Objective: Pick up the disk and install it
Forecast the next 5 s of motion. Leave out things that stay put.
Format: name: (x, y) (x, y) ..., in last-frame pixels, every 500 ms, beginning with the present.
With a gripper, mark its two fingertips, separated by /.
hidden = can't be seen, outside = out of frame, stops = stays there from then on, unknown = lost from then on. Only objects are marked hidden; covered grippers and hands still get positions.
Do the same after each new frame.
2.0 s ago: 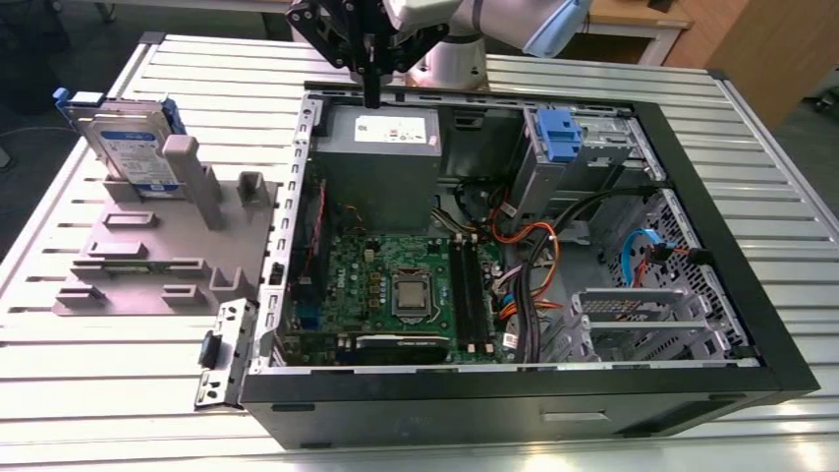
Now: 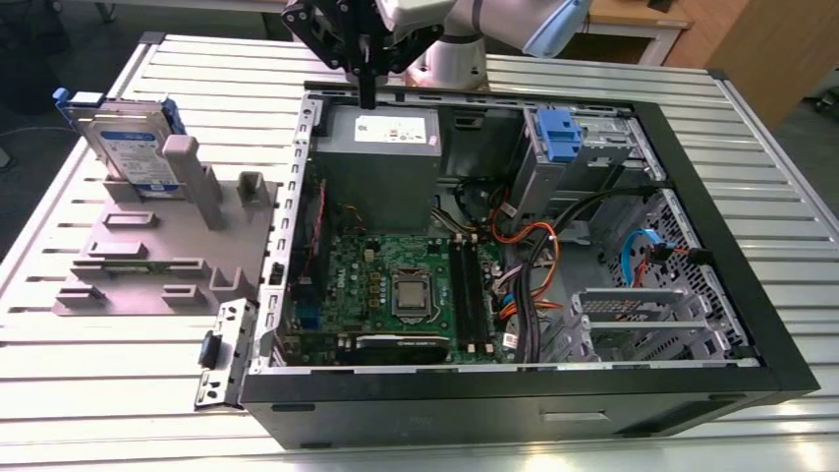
gripper: (369, 103)/(369, 103) (367, 103)/(366, 103) (365, 103)/(364, 103) (363, 103)/(362, 103) (361, 103)/(360, 103) (359, 103)/(358, 103) (357, 104)/(356, 104) stops

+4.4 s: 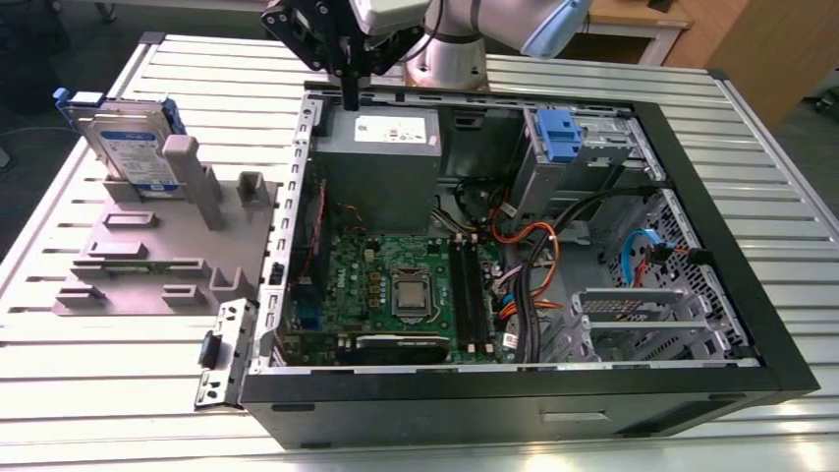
gripper: (353, 104)/(353, 104) (352, 104)/(352, 104) (350, 105)/(350, 105) (349, 105)/(349, 105) (348, 105)/(347, 105) (346, 106)/(346, 106) (345, 106)/(344, 106) (343, 106)/(343, 106) (341, 106)/(341, 106) (338, 107)/(338, 107) (334, 107)/(333, 107)

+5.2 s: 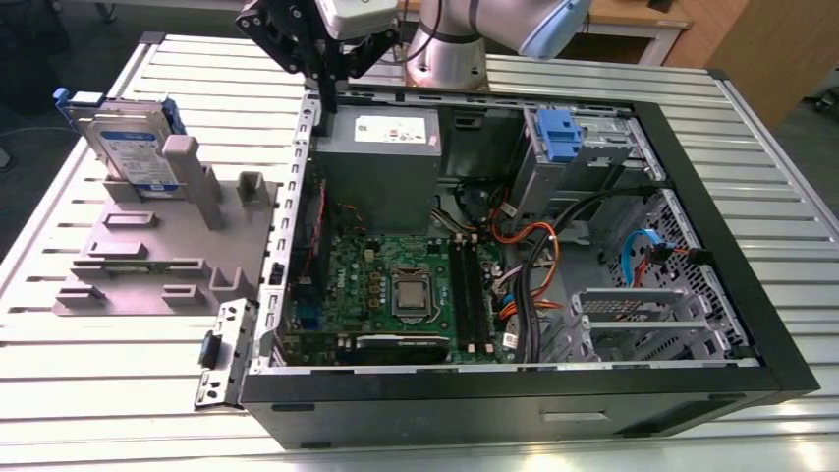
gripper: (332, 107)/(332, 107) (329, 107)/(328, 107) (326, 107)/(326, 107) (325, 108)/(324, 107) (320, 108)/(320, 108) (312, 108)/(312, 108) (306, 108)/(306, 108) (301, 108)/(300, 108) (295, 108)/(294, 108) (288, 108)/(287, 108) (278, 107)/(277, 107)

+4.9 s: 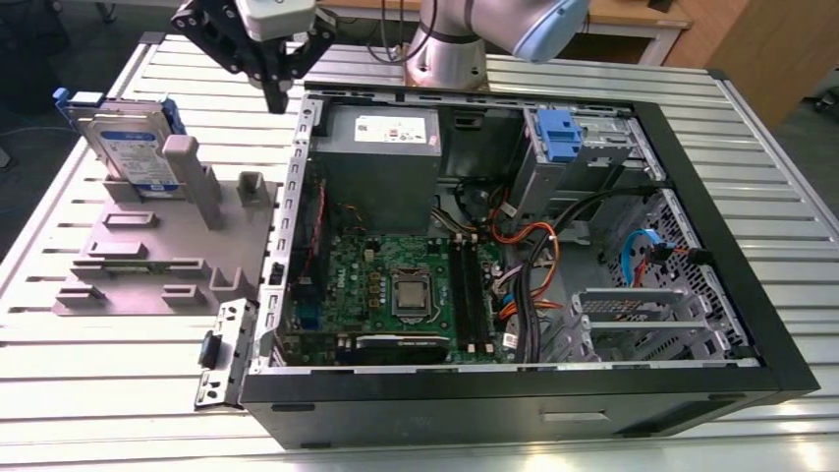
gripper: (280, 107)/(279, 107) (267, 105)/(266, 105) (258, 105)/(258, 105) (258, 105)/(257, 105) (257, 105)/(256, 104) (252, 104)/(251, 104) (239, 100)/(239, 100) (225, 95)/(224, 95) (209, 92)/(208, 92) (190, 91)/(189, 91) (171, 91)/(170, 91)

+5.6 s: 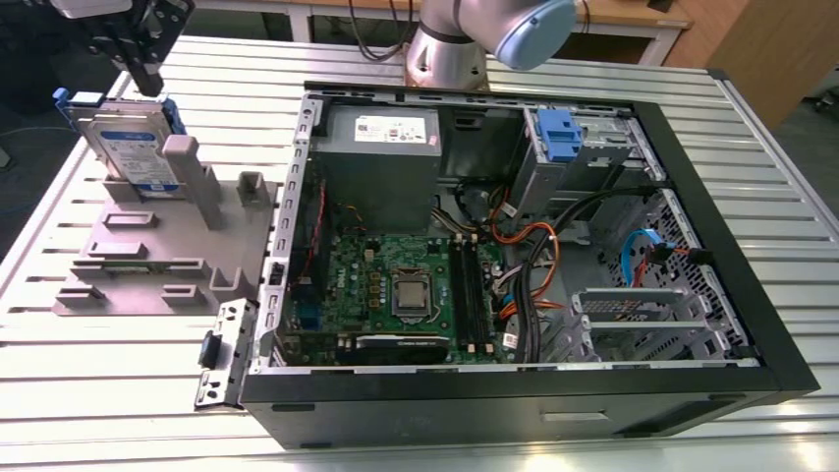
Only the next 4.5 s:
gripper: (156, 91)/(155, 91) (148, 91)/(147, 91) (148, 91)/(147, 90) (140, 89)/(139, 89) (121, 86)/(120, 86) (102, 83)/(101, 83) (89, 81)/(89, 81) (84, 81)/(84, 80) stops

